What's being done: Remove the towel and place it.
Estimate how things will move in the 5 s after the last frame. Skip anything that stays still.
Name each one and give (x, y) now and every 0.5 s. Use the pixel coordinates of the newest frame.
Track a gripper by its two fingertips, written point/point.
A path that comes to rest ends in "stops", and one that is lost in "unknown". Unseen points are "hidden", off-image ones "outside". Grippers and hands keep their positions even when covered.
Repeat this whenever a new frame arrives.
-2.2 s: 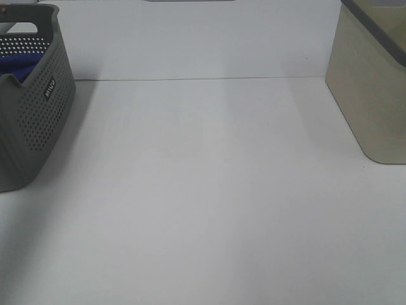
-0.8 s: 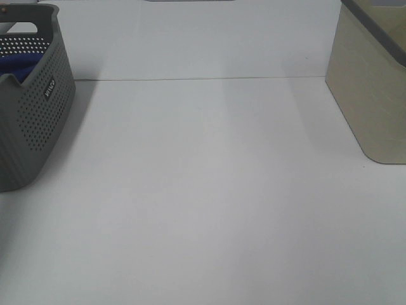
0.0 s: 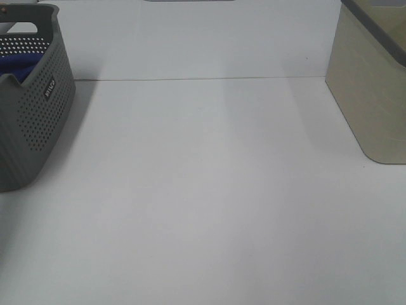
blue towel: (18, 67) (18, 66) (18, 66) (17, 43) (43, 36) (94, 37) (131, 41) (147, 45) (147, 46) (150, 48) (160, 46)
right gripper: outside outside outside outside outside outside (307, 94)/(333, 69) (265, 81)/(282, 60) (220, 86)/(241, 67) (214, 80)/(220, 76) (236, 66)/(239, 64)

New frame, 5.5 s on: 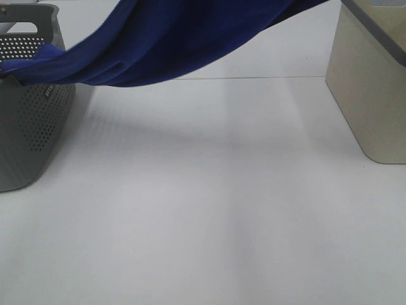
blue towel: (173, 38) (244, 60) (224, 58) (202, 55) (213, 41) (214, 44) (215, 48) (212, 50) (204, 57) (202, 114) (199, 172)

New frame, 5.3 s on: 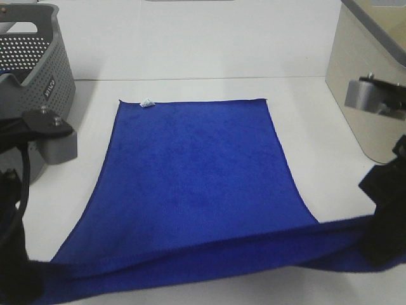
blue towel: (198, 202) (201, 208) (204, 215) (207, 220) stops

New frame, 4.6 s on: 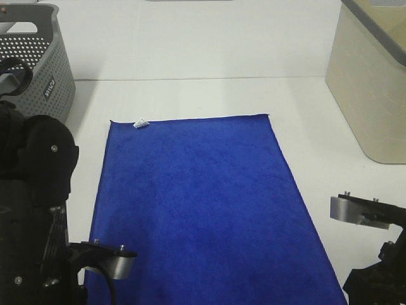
left gripper: outside outside (61, 247)/(95, 274) (72, 122)/(106, 137) (96, 72)/(127, 83) (105, 73)/(134, 84) (97, 81)/(126, 90) (89, 89)/(118, 95) (90, 95)/(118, 99) (99, 99)/(127, 102) (107, 102)/(135, 105)
right gripper: outside outside (356, 173)/(405, 168) (312, 91)/(359, 90) (295, 84)/(335, 85) (294, 99)/(330, 101) (283, 104)/(316, 106) (272, 108)/(302, 111) (267, 112)/(296, 114) (267, 114)/(296, 116) (267, 116)/(296, 117)

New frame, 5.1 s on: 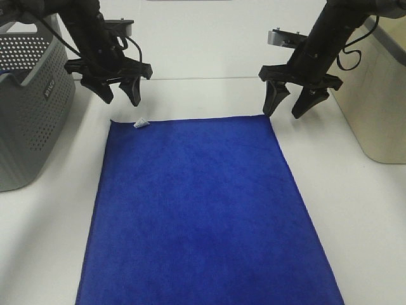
blue towel: (204, 220) (204, 220) (204, 220) (204, 220) (204, 220) (204, 220) (204, 220) (201, 217) (202, 207) (205, 197) (205, 190)
left gripper: (108, 103)/(136, 105) (100, 117)/(127, 121) (95, 127)/(128, 130) (96, 133)/(128, 136) (98, 134)/(131, 136) (110, 136)/(139, 136) (125, 138)/(140, 139) (135, 131)/(140, 132) (137, 105)/(141, 105) (140, 83)/(144, 83) (143, 67)/(147, 67)
right gripper: (267, 116)/(296, 118) (267, 121)/(296, 123) (265, 125)/(294, 127) (262, 121)/(291, 122) (260, 127)/(288, 129) (257, 126)/(284, 129) (257, 127)/(270, 128) (258, 124)/(262, 123) (259, 97)/(263, 96) (259, 70)/(262, 69) (258, 55)/(261, 55)

